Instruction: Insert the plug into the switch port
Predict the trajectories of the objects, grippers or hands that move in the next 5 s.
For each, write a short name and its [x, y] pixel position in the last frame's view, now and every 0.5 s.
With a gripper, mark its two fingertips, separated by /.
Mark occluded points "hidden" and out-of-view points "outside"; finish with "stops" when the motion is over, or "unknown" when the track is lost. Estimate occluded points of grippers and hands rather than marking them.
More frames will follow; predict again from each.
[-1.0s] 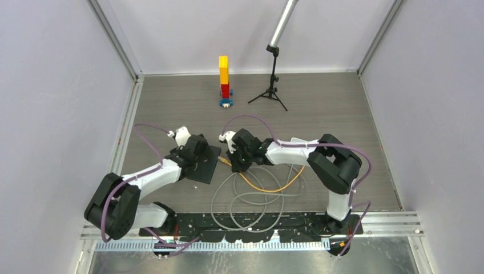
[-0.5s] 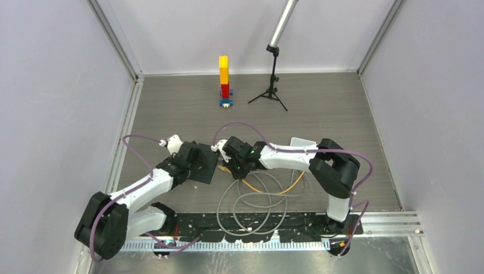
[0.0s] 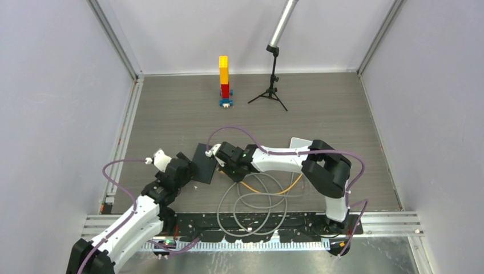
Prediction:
black network switch: [203, 163] [207, 163] [217, 162] [225, 164] stops
yellow cable with plug: [265, 183] [269, 183] [280, 183] [285, 186] [284, 189] [284, 189] [283, 189] stops
coiled grey cable: [256, 201] [259, 201] [265, 202] stops
small white box: [302, 147] [305, 147] [310, 147] [312, 148] stops
robot's left gripper: [181, 177]/[194, 164] [189, 166]/[204, 156] [210, 153]/[222, 147] [209, 160]/[224, 154] [209, 159]/[224, 155] [210, 159]/[224, 154] [213, 158]/[224, 154] stops
robot's right gripper: [235, 179]/[235, 179] [240, 176]/[240, 176] [255, 172]/[255, 172] [257, 177]/[257, 177] [258, 183]/[258, 183] [257, 182]/[257, 182] [255, 181]/[255, 181] [254, 182]/[254, 182] [253, 183]/[253, 183] stops

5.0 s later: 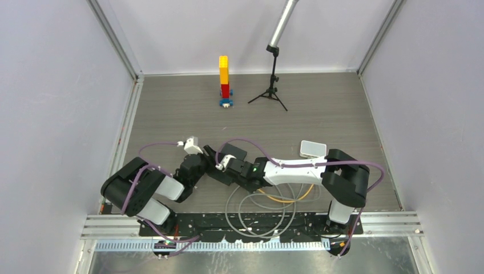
black network switch: [227, 164] [228, 165] [228, 165] [228, 164] [229, 164] [229, 163] [231, 163] [232, 166] [229, 165] [218, 153] [218, 153]
yellow cable with plug: [280, 191] [280, 192] [280, 192] [280, 192] [281, 191] [281, 191] [282, 190] [284, 191] [282, 189] [271, 181] [271, 181]
coiled grey cable: [265, 204] [265, 204] [265, 204] [265, 204] [265, 204] [266, 204] [266, 204] [267, 205] [266, 203] [256, 196] [256, 196]
robot's left gripper: [217, 157]/[225, 154] [218, 157]/[226, 154] [218, 157]/[226, 154] [218, 157]/[226, 154] [220, 156]/[226, 154] [221, 157]/[226, 155] [223, 157]/[228, 156] [222, 159]/[228, 157] [215, 158]/[230, 154] [186, 164]/[205, 161] [177, 166]/[198, 161]
robot's right gripper: [251, 185]/[251, 185] [253, 186]/[253, 186] [253, 184]/[253, 184] [254, 183]/[254, 183] [254, 183]/[254, 183] [254, 182]/[254, 182] [255, 181]/[255, 181] [258, 181]/[258, 181] [256, 179]/[256, 179] [240, 168]/[243, 163] [243, 163]/[255, 150]

